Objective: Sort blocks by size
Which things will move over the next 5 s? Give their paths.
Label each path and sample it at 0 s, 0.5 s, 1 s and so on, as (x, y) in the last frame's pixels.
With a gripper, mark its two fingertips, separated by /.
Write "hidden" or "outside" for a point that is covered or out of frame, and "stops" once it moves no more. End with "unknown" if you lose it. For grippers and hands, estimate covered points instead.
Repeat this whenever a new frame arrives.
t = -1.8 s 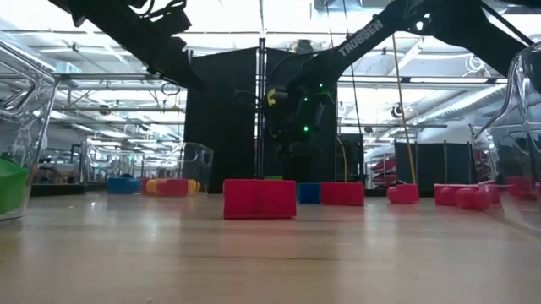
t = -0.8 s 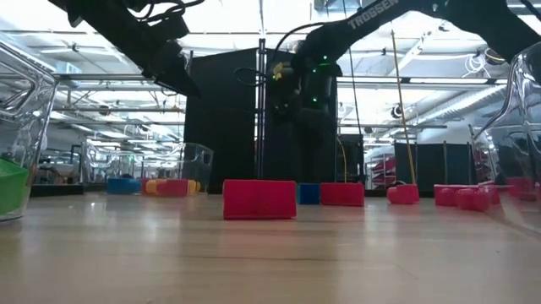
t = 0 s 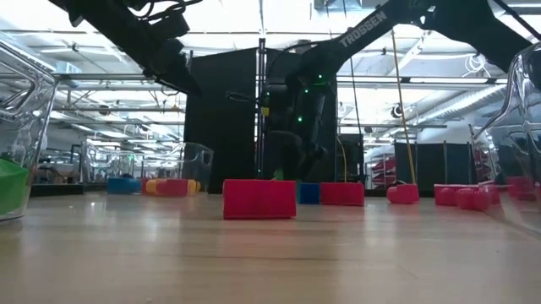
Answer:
green block: (284, 184) (291, 183) (311, 167) (345, 104) (397, 68) (481, 81) (535, 97) hidden hidden hidden hidden
robot's left gripper: (195, 94)/(201, 93) (197, 91)/(203, 91) (196, 92)/(203, 91) (196, 92)/(202, 92) (199, 89)/(205, 88) (200, 88)/(206, 87) (201, 87)/(208, 85) stops
robot's right gripper: (288, 187)/(296, 188) (299, 189)/(302, 189) (320, 171)/(323, 171) (343, 103)/(345, 106) (403, 59)/(404, 65) (507, 80)/(502, 89) outside outside outside outside outside

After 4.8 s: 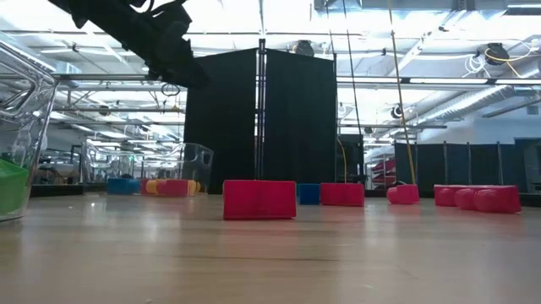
small red block: (403, 194) (403, 194) (403, 194) (403, 194) (403, 194) (403, 194) (403, 194) (403, 194) (402, 193) (403, 193) (403, 164)
robot's left gripper: (203, 88)/(210, 82) (204, 85)/(210, 79) (204, 86)/(210, 80) (204, 86)/(210, 80) (204, 86)/(210, 80) (202, 88)/(207, 82) (200, 90)/(206, 85) (200, 90)/(204, 87) stops
robot's right gripper: outside (500, 109)/(496, 123) outside outside (464, 125)/(460, 124) (386, 140)/(395, 139) (372, 146)/(386, 147) (388, 186)/(410, 183) (385, 196)/(413, 192) (397, 200)/(415, 196) (401, 198)/(415, 195)

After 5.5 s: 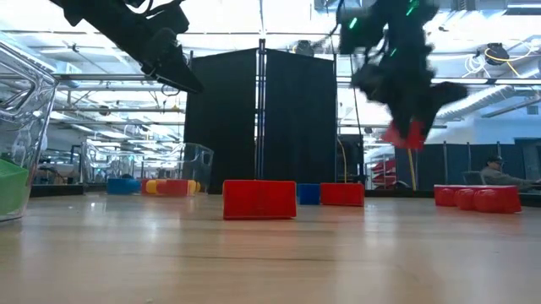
robot's right gripper: (407, 141)/(420, 143) (513, 48)/(522, 60) outside outside outside outside (486, 99)/(492, 99) (447, 148)/(447, 144) (444, 178)/(442, 173) (438, 182)/(439, 177) (449, 201)/(449, 192)

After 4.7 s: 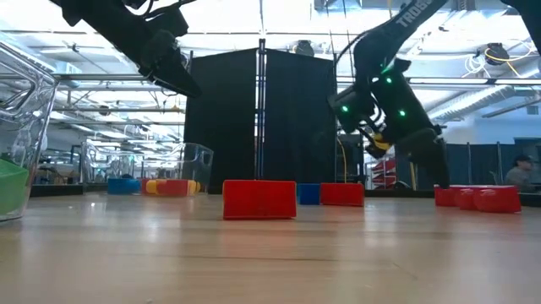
red two-stud block: (457, 195) (461, 196) (464, 187) (454, 157) (489, 103) hidden hidden hidden hidden hidden hidden
robot's right gripper: (448, 187)/(448, 179) (448, 200)/(447, 194) (465, 197)/(464, 193) (431, 155)/(435, 155) (469, 102)/(474, 107) outside outside outside outside outside outside

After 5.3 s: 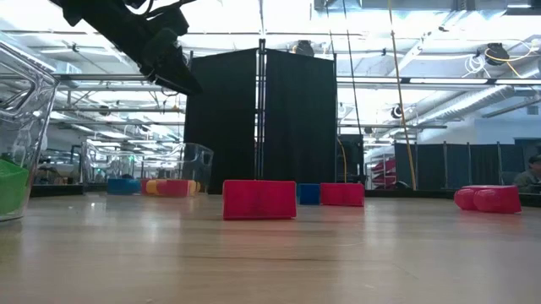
red two-stud block: (488, 199) (488, 199) (488, 199) (486, 199) (484, 199) (480, 197) (442, 196) (435, 198) (432, 198) (432, 198) (437, 199)
robot's right gripper: outside (424, 83)/(447, 86) (454, 160)/(480, 153) (457, 194)/(487, 187) (457, 204)/(488, 198) (463, 201)/(478, 199) (435, 172)/(448, 174) (440, 138)/(451, 139) (407, 164)/(430, 167) (401, 190)/(430, 197) (420, 216)/(442, 216)

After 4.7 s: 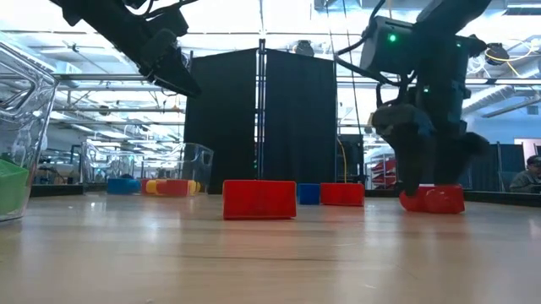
red two-stud block: (432, 198) (440, 199) (448, 199) (432, 190) (420, 165) (418, 107) (453, 82) (504, 84) (514, 72) (522, 63) hidden
robot's left gripper: (196, 95)/(200, 92) (196, 95)/(200, 92) (196, 96)/(200, 93) (206, 104)/(211, 102) (240, 88)/(247, 80) (243, 83)/(249, 74) (244, 76)/(248, 65) (247, 61)/(249, 46) (247, 69)/(250, 57) (249, 71)/(253, 59) (248, 73)/(252, 62)
robot's right gripper: (408, 196)/(436, 201) (429, 220)/(448, 219) (424, 210)/(439, 210) (400, 194)/(414, 198) (391, 170)/(400, 173) (390, 98)/(396, 107) (429, 78)/(430, 90) (480, 81)/(476, 97) (532, 87)/(525, 104) (514, 50)/(504, 70) outside

